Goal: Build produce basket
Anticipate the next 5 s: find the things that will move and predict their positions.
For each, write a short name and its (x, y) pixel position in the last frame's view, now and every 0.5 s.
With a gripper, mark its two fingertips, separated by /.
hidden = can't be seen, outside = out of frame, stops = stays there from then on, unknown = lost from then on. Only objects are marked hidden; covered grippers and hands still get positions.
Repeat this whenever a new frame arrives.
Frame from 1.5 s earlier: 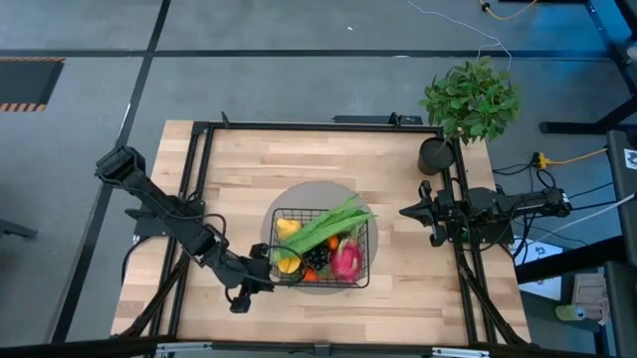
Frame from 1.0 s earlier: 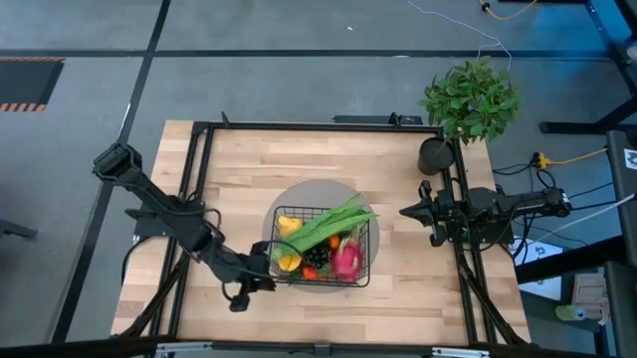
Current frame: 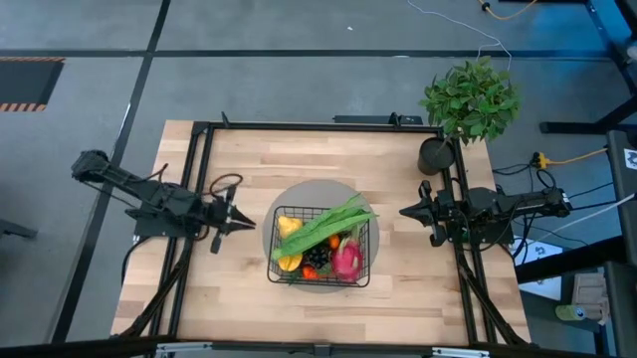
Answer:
robot's left gripper: (256, 226)/(256, 228) (253, 207)/(253, 209) (253, 206)/(253, 208) (254, 209)/(254, 211) stops

